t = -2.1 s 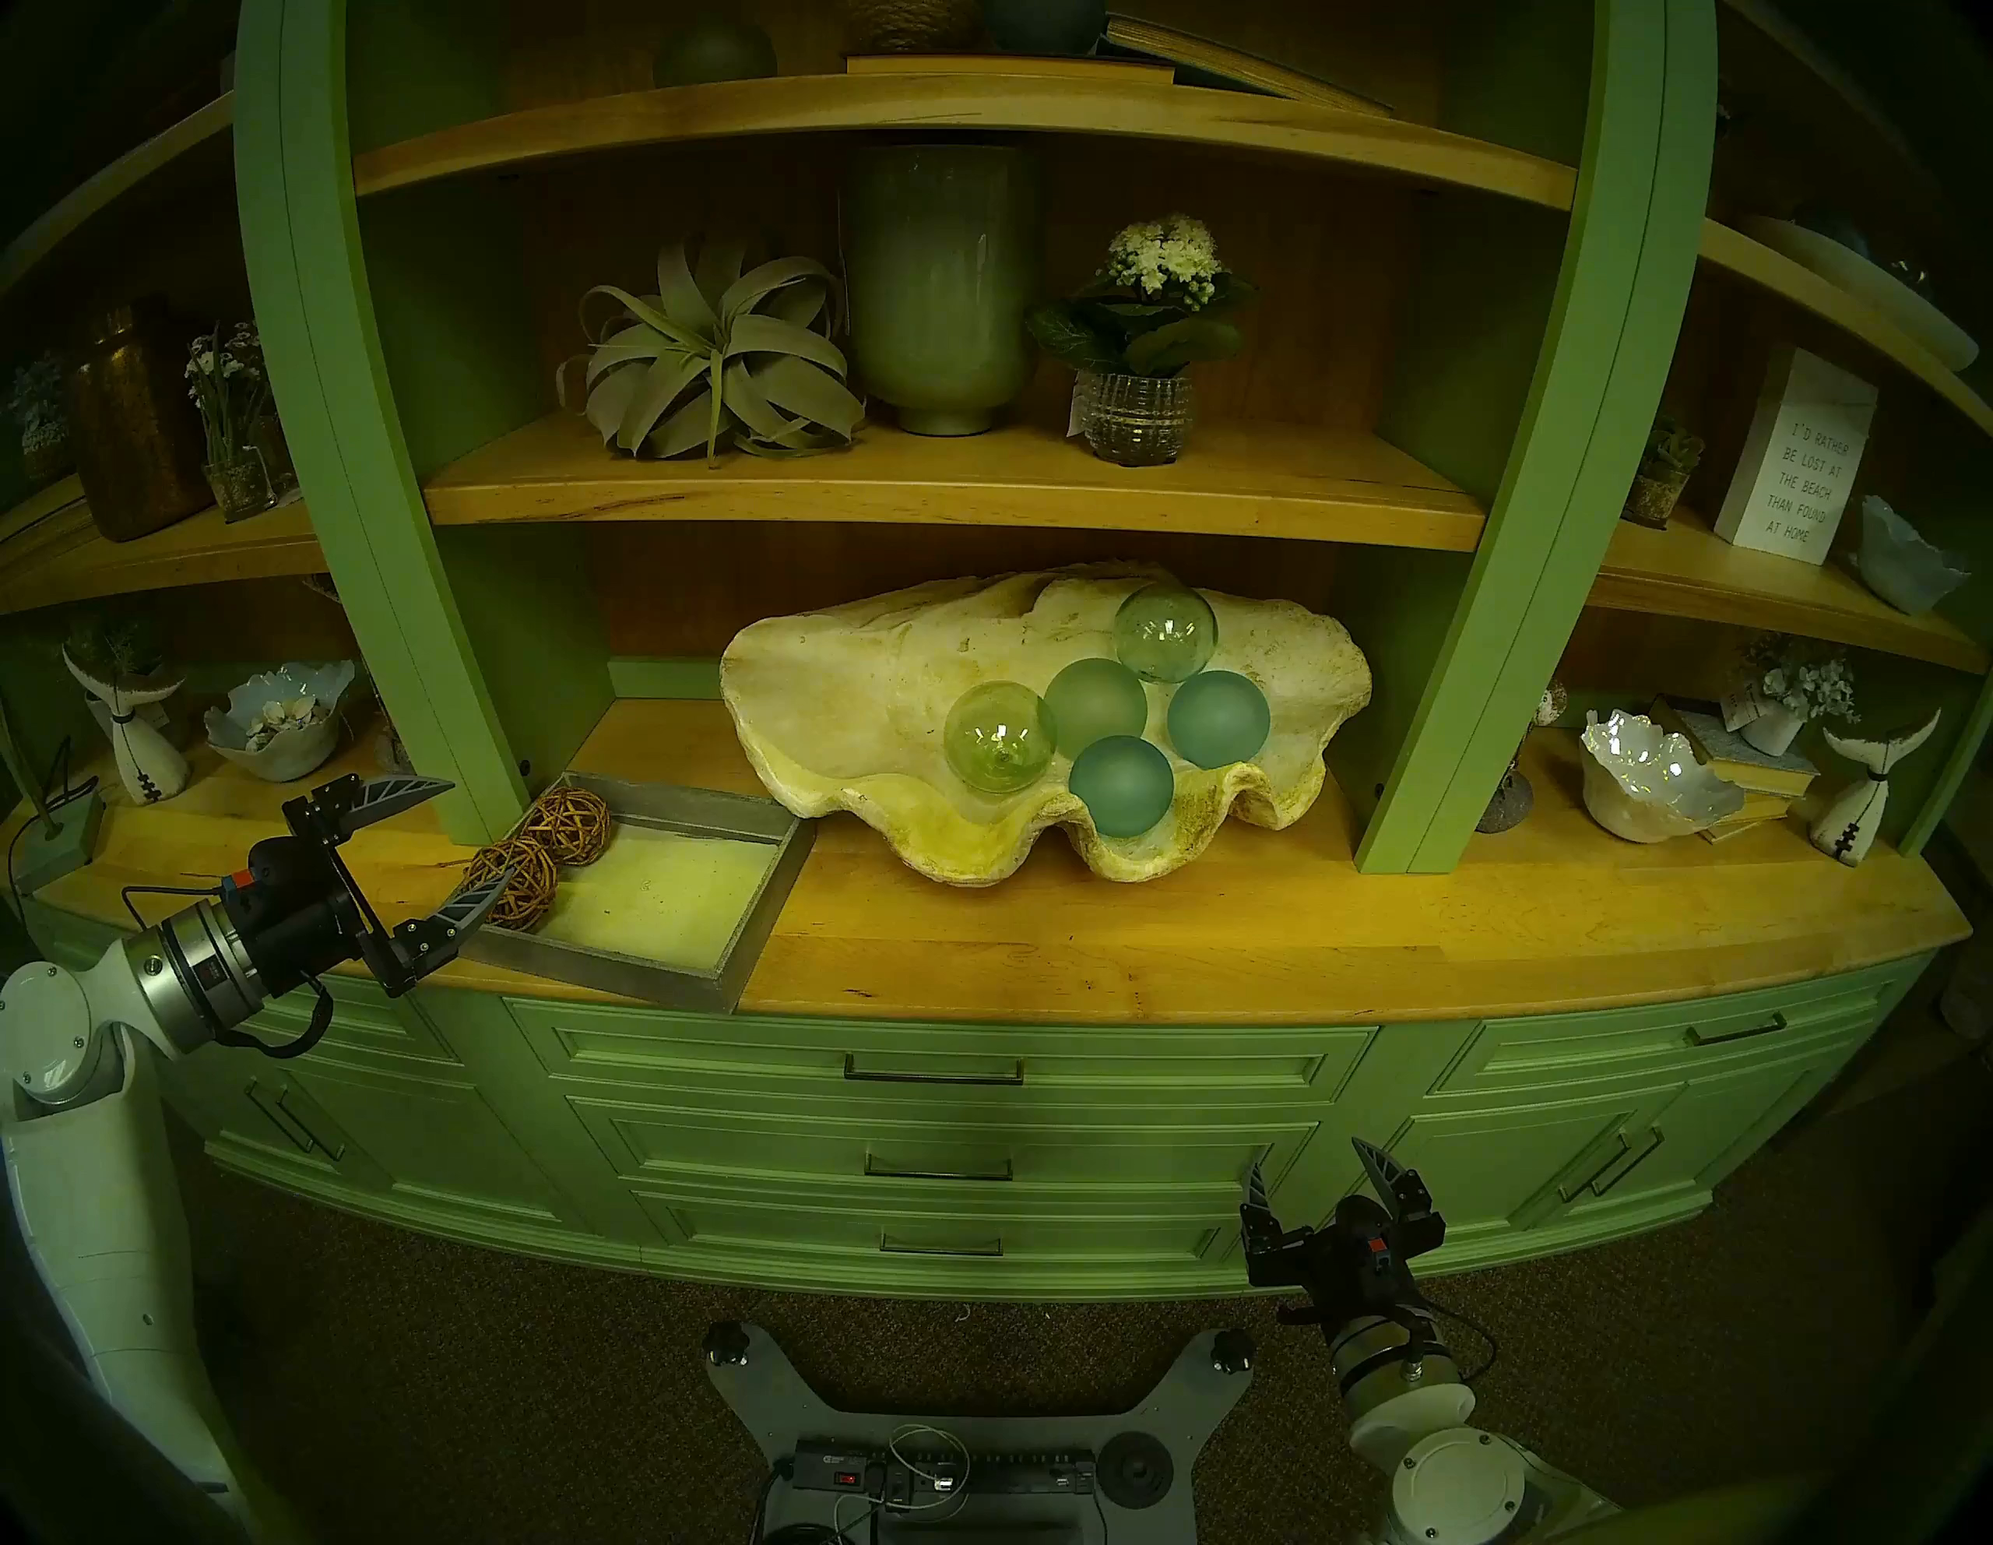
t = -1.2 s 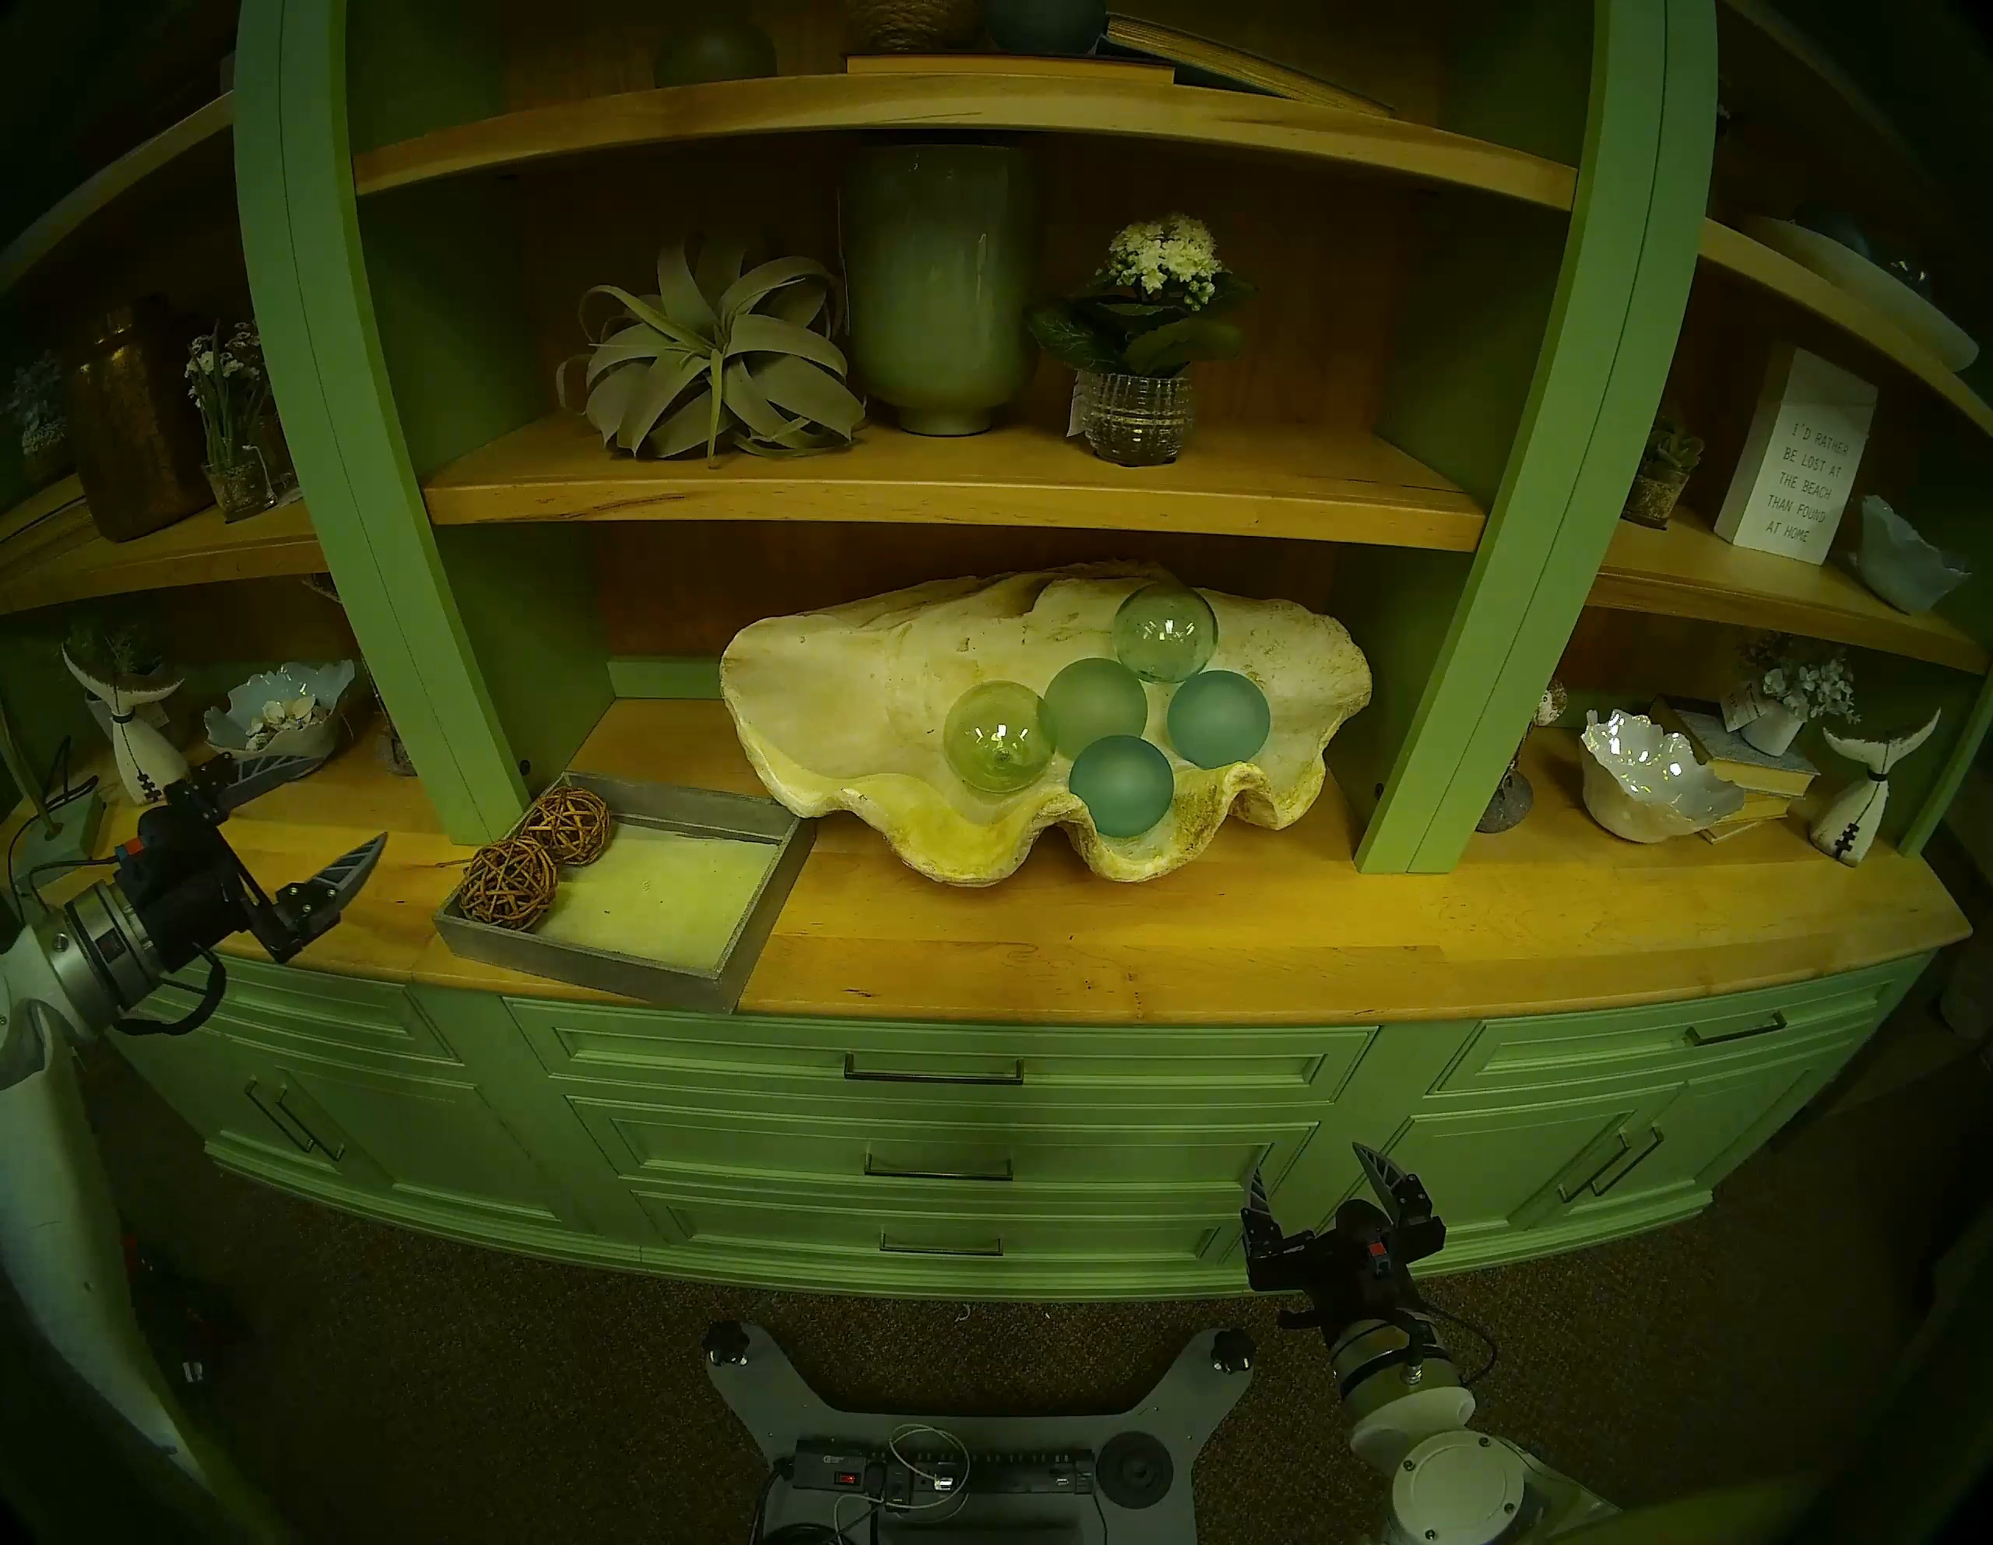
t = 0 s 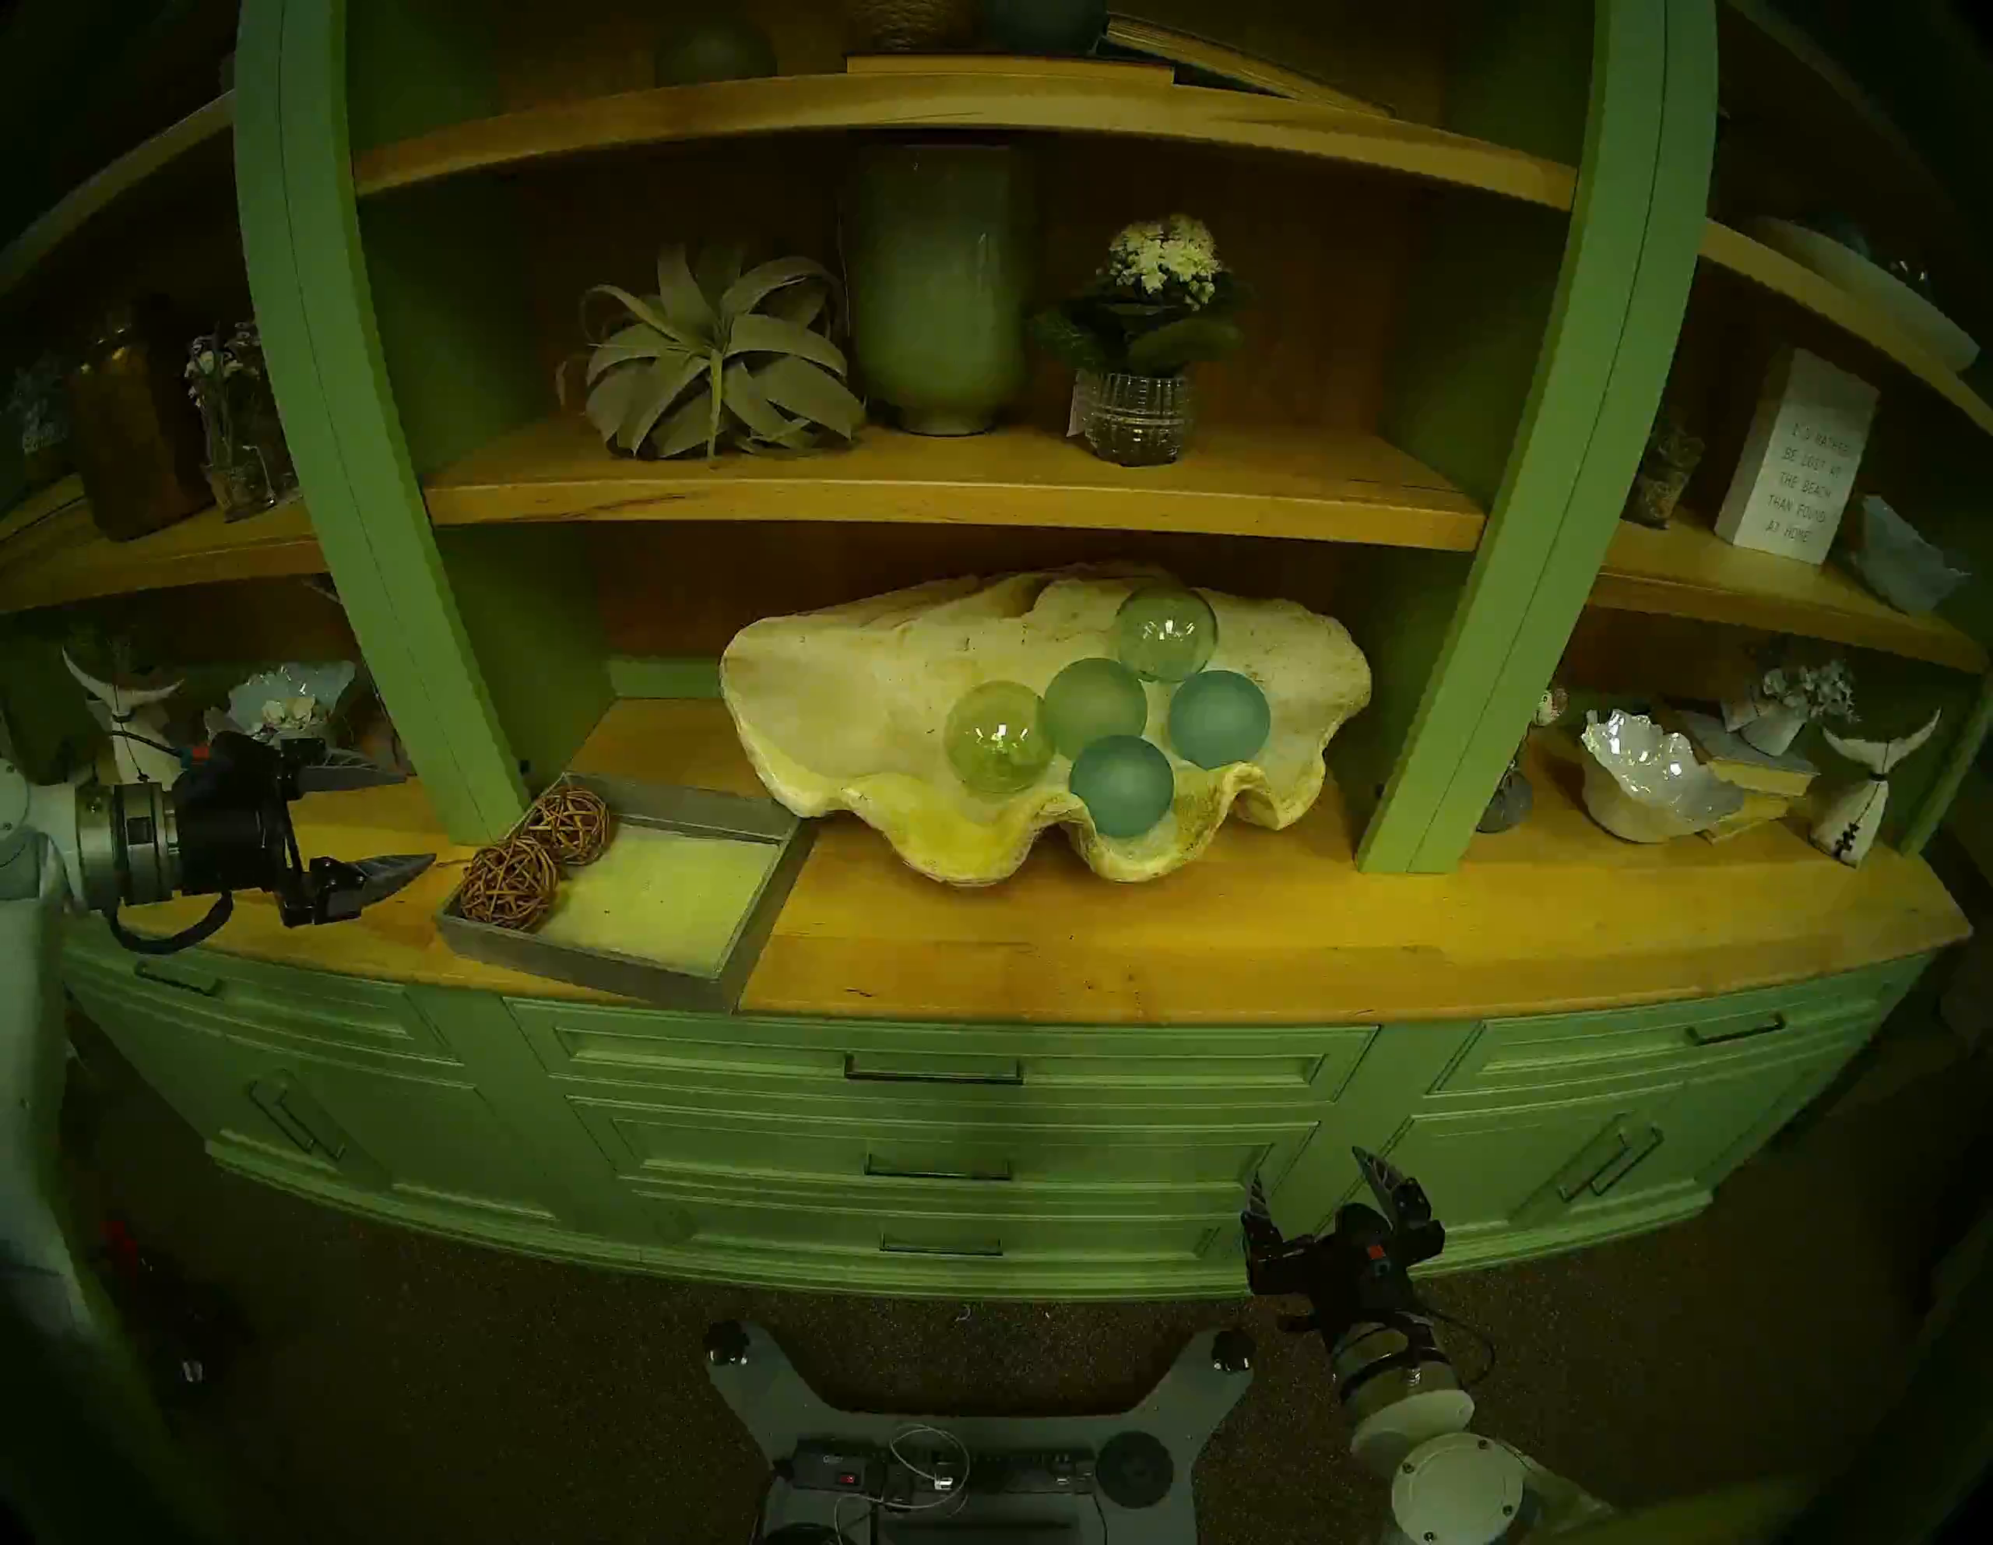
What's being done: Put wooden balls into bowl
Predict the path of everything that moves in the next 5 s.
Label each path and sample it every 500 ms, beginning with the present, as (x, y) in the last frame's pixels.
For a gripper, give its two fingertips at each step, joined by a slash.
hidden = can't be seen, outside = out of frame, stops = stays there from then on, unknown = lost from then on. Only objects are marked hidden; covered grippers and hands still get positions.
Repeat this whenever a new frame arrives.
brown wicker ball: (511, 885) (515, 882) (520, 880) (532, 878) (554, 876) (567, 875) (567, 874) (567, 872) (572, 872) (578, 870) (592, 789)
robot's left gripper: (340, 776)/(368, 857) (424, 826)/(441, 902) (467, 832)/(477, 910) (450, 806)/(455, 886) (442, 800)/(446, 878) (499, 814)/(501, 889) (517, 813)/(518, 886) (519, 824)/(518, 895) (563, 828)/(561, 898) (574, 837)/(568, 887) (588, 777)/(581, 827)

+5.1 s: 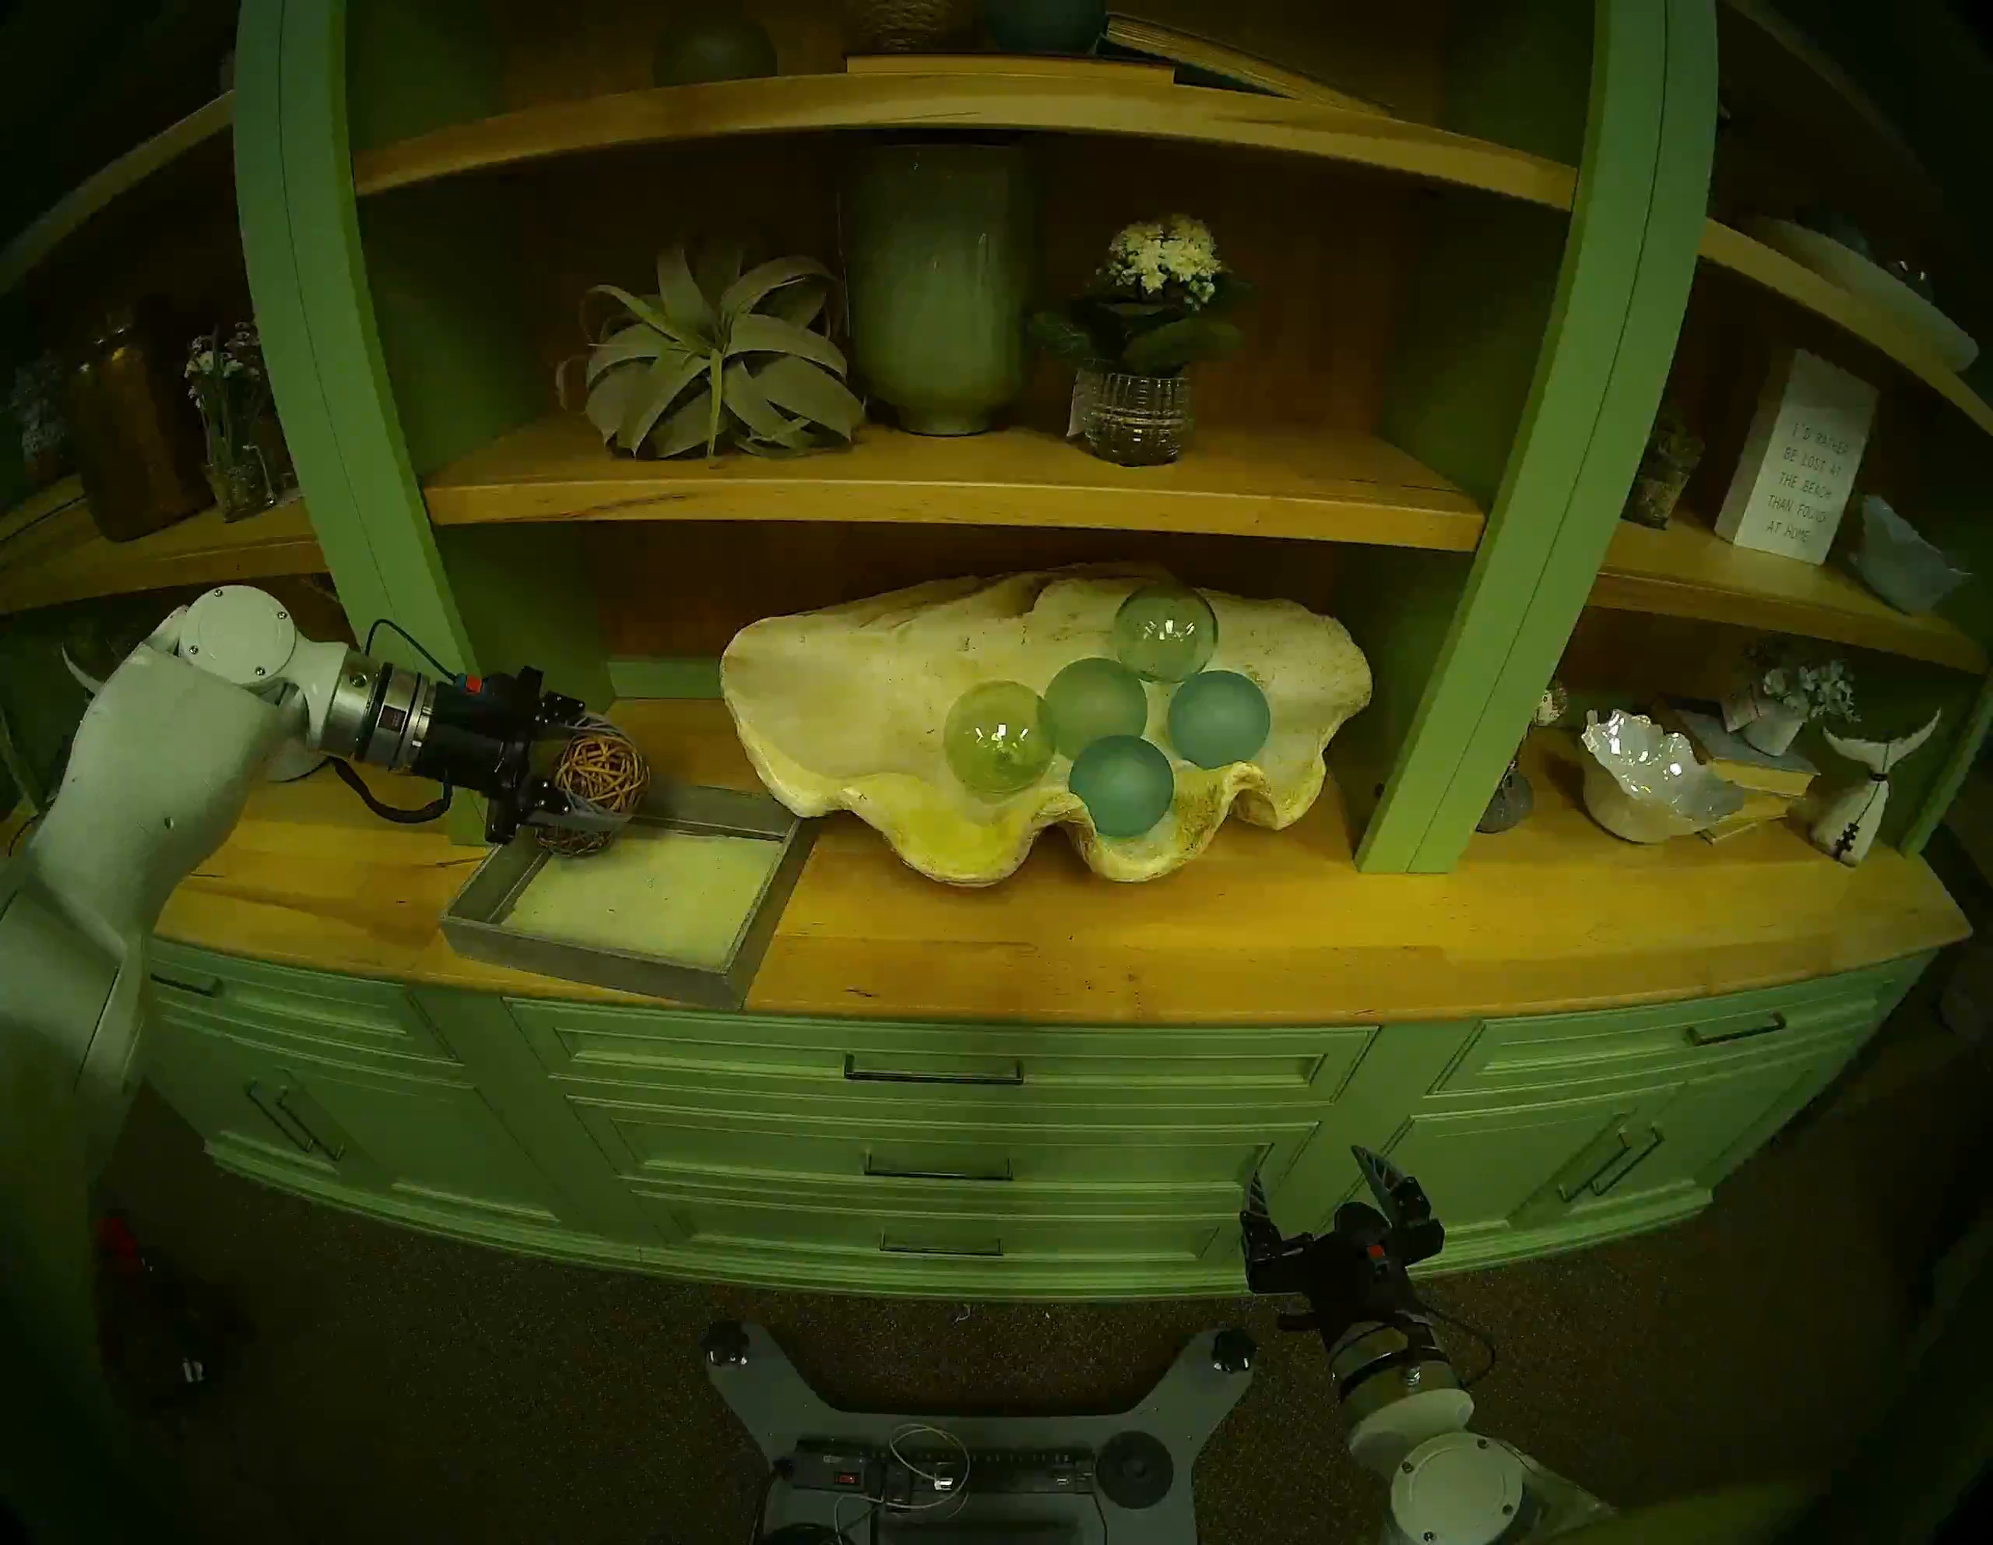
brown wicker ball: (595, 769) (646, 746) (696, 722) (747, 698) (770, 674) (812, 697) (830, 711) (886, 713) (900, 718) stops
robot's left gripper: (590, 753)/(584, 804) (622, 625)/(615, 684) (661, 663)/(651, 721) (722, 662)/(729, 709) (743, 638)/(767, 674) (795, 669)/(823, 701) (809, 692)/(838, 724) (800, 678)/(845, 734) (782, 659)/(824, 725) (582, 673)/(627, 733) (508, 714)/(540, 784)

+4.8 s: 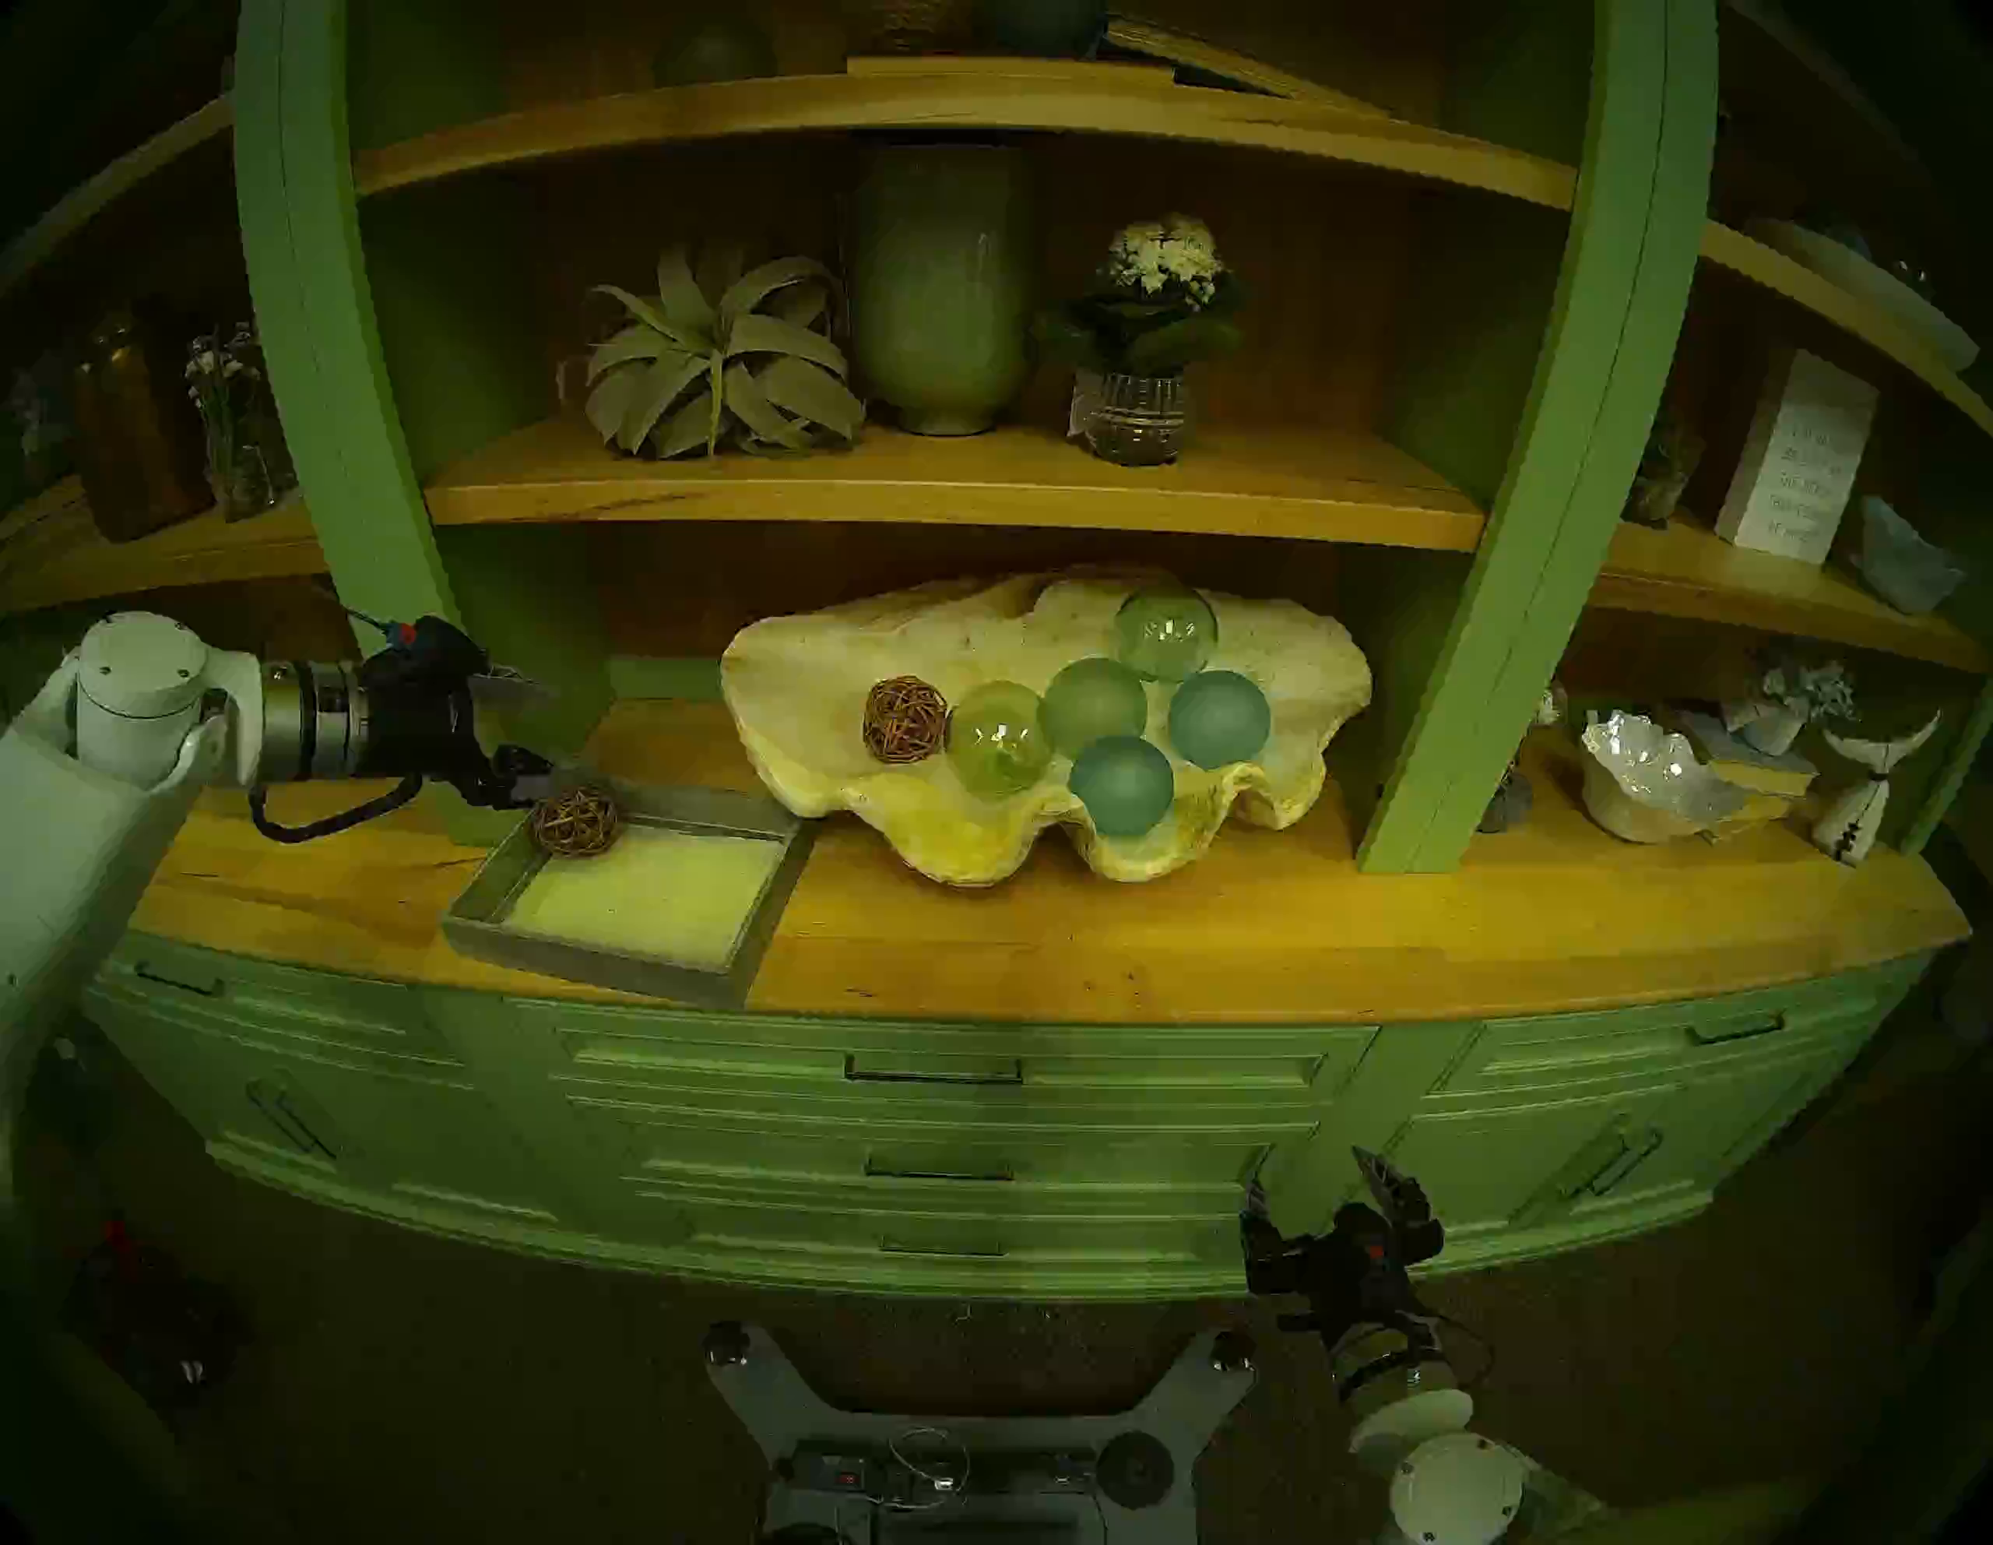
robot's left gripper: (513, 689)/(552, 753) (510, 792)/(525, 880) (480, 781)/(481, 877) (504, 787)/(506, 881) (512, 752)/(516, 843) (528, 747)/(533, 835) (534, 756)/(537, 842) (546, 764)/(545, 848) (549, 784)/(542, 866) (568, 788)/(560, 843) (569, 775)/(555, 860)

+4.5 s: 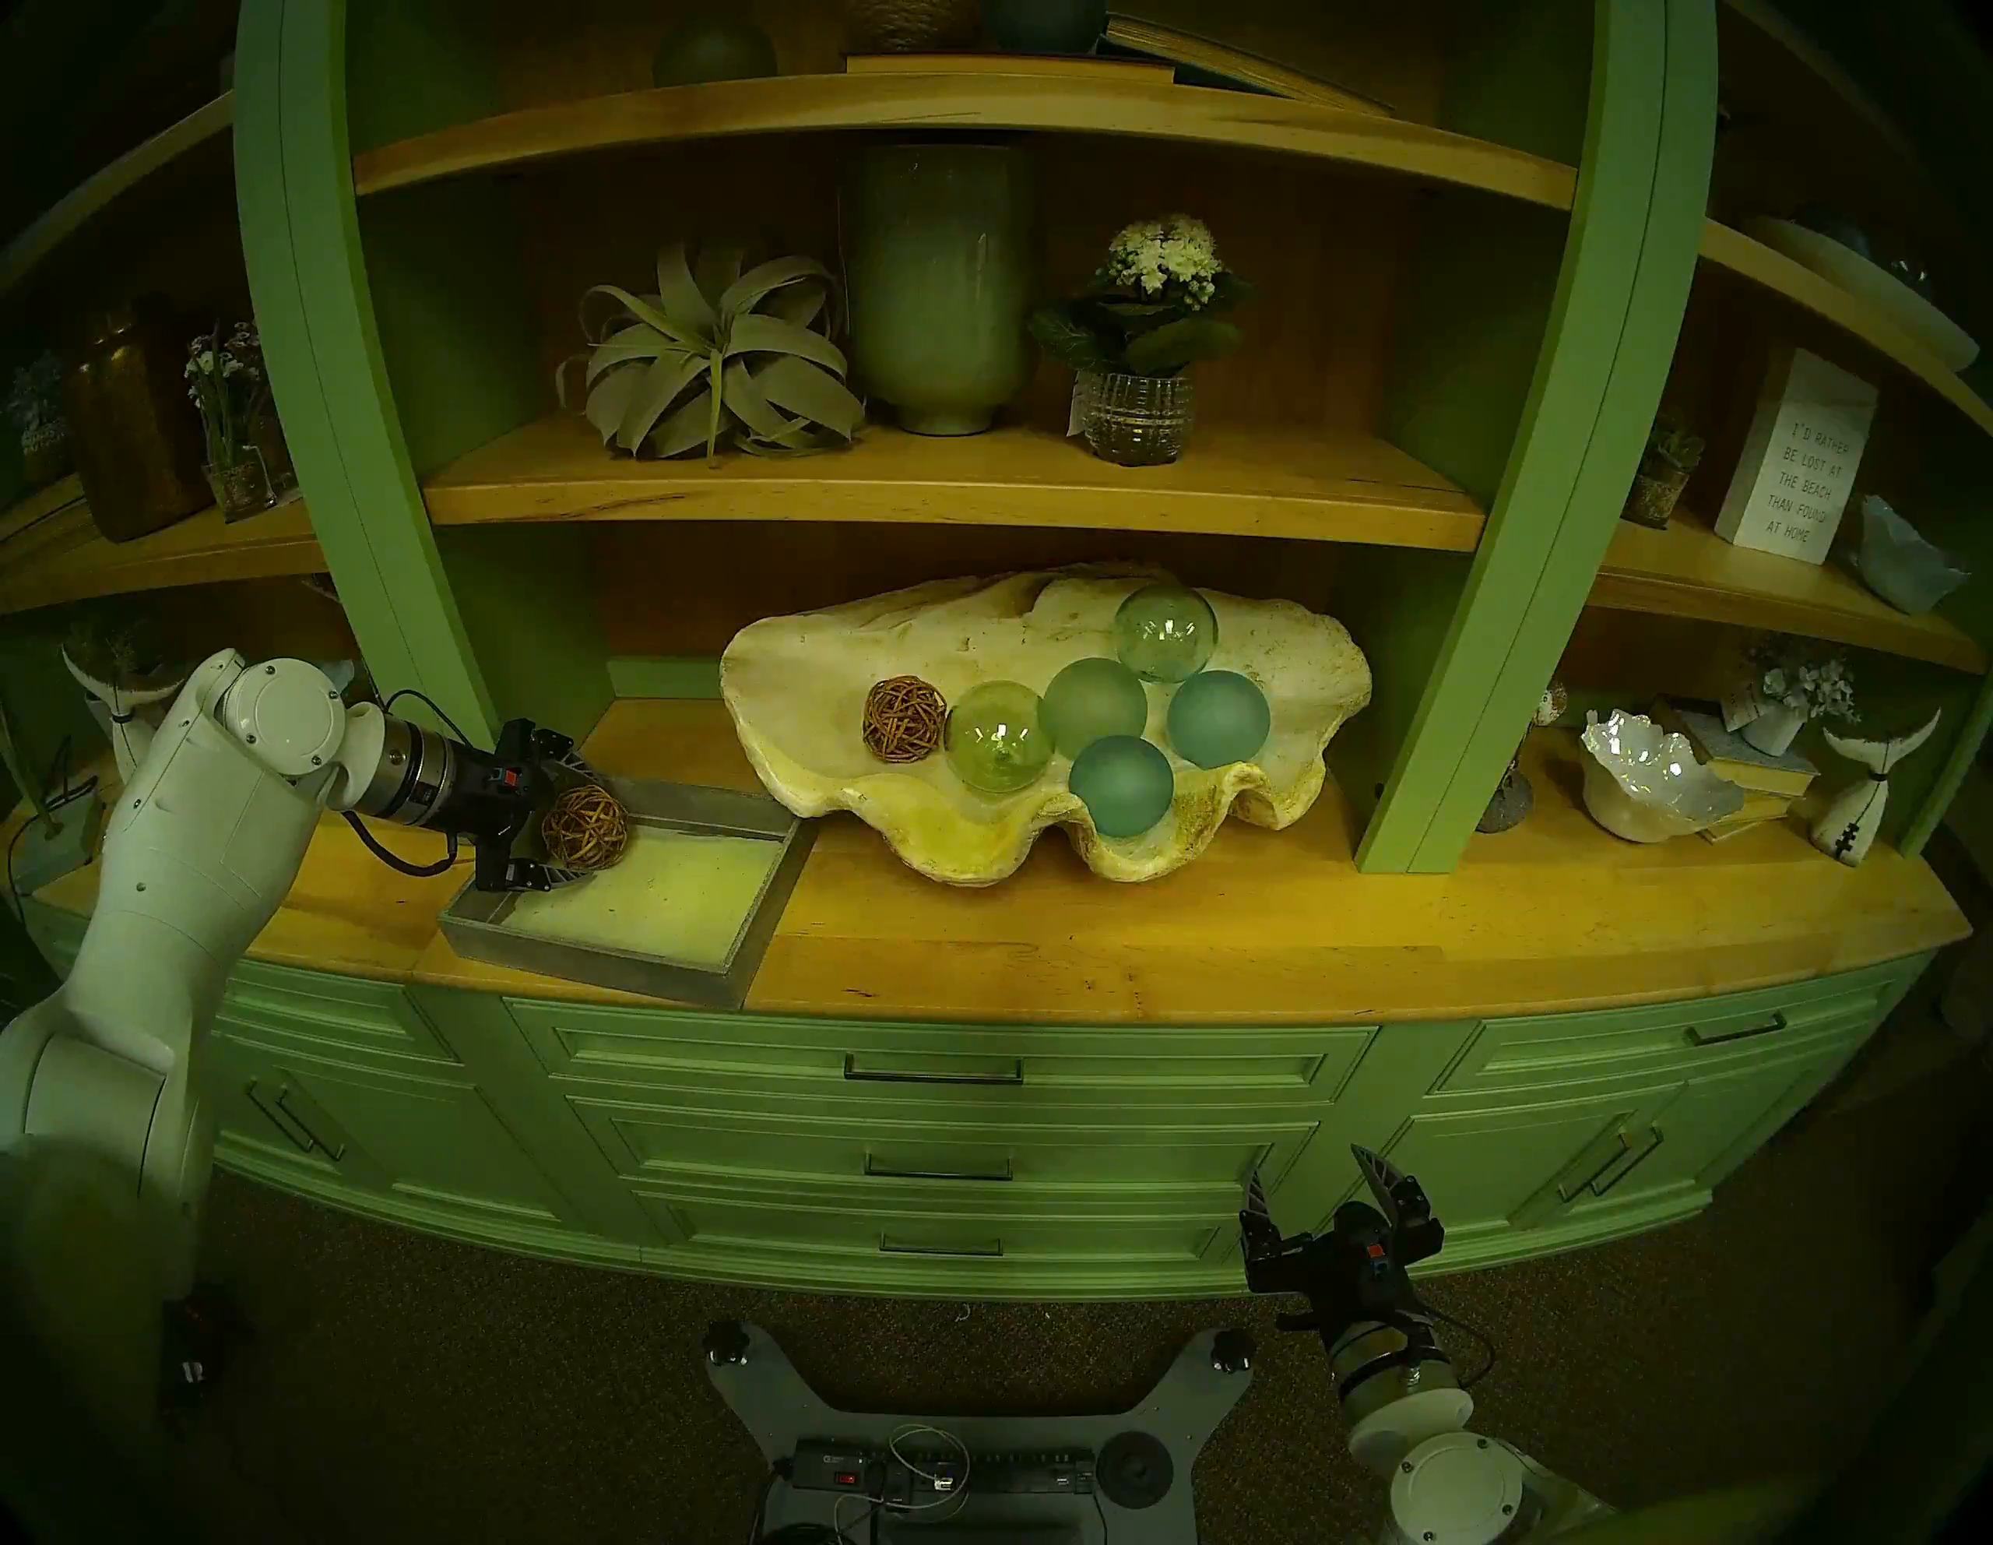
brown wicker ball: (579, 825) (579, 827) (579, 828) (584, 791) (592, 729) (609, 706) (673, 677) (733, 635) (784, 696) (810, 723) (826, 727)
robot's left gripper: (568, 788)/(560, 843) (569, 775)/(555, 860) (571, 783)/(557, 867) (591, 774)/(578, 854) (590, 733)/(582, 787) (585, 652)/(583, 712) (631, 652)/(638, 713) (690, 595)/(707, 643) (756, 669)/(776, 700) (783, 697)/(804, 725) (785, 682)/(812, 720)

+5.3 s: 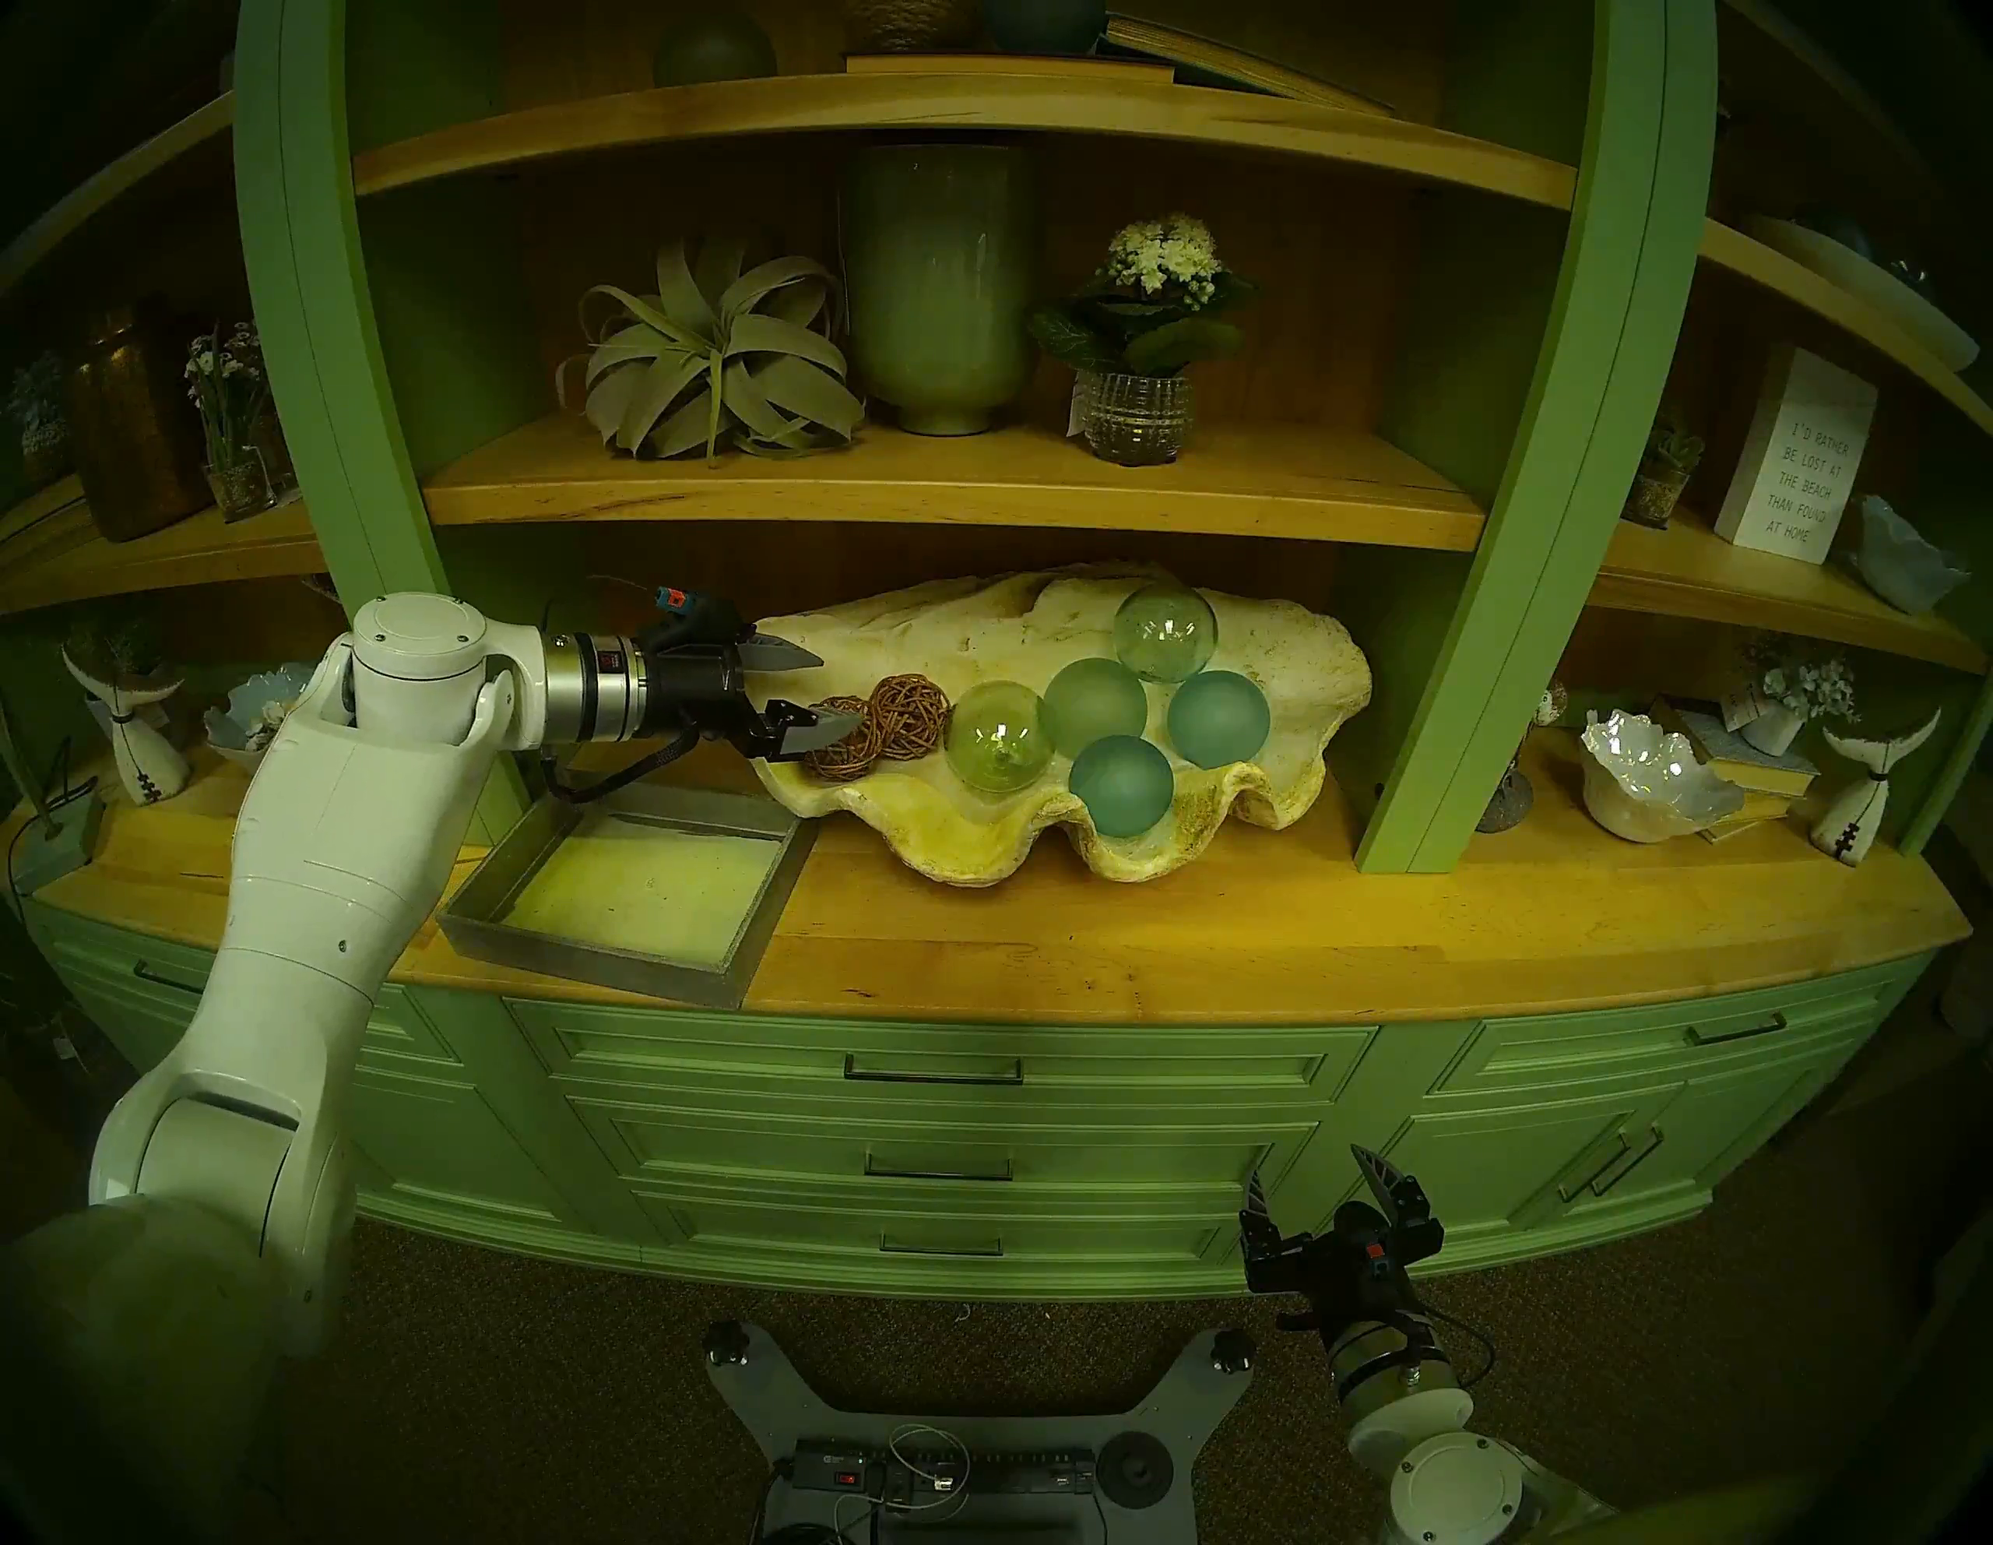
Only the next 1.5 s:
robot's left gripper: (779, 655)/(816, 710) (665, 605)/(698, 674) (508, 683)/(539, 754) (379, 862)/(408, 926)

